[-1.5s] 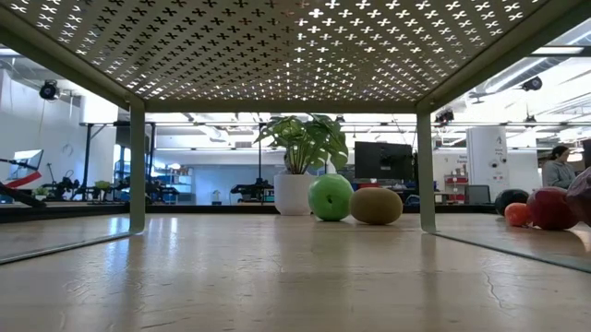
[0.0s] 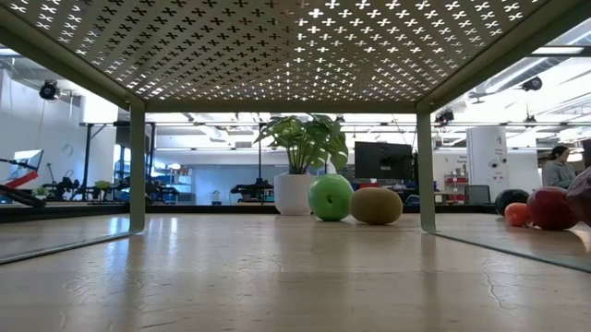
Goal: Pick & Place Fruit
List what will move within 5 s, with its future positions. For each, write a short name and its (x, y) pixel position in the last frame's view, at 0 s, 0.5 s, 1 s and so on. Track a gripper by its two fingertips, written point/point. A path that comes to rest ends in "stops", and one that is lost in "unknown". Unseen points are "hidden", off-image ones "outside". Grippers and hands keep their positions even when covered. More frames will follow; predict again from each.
black robot gripper: outside outside outside outside outside outside outside outside outside (483, 110)/(496, 113) (499, 152)/(514, 155)

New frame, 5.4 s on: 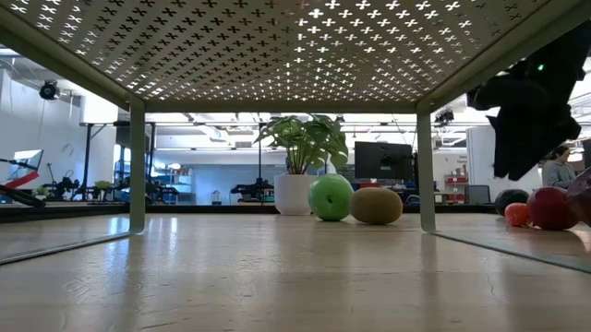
small orange-red fruit: (518, 214) (518, 214) (521, 214) (503, 187) (480, 154) hidden hidden hidden hidden hidden hidden
black robot gripper: (499, 176)/(513, 180) (503, 208)/(512, 211) (511, 222)/(517, 225) (493, 195)/(500, 198) (469, 160)/(477, 162) outside outside outside outside outside outside

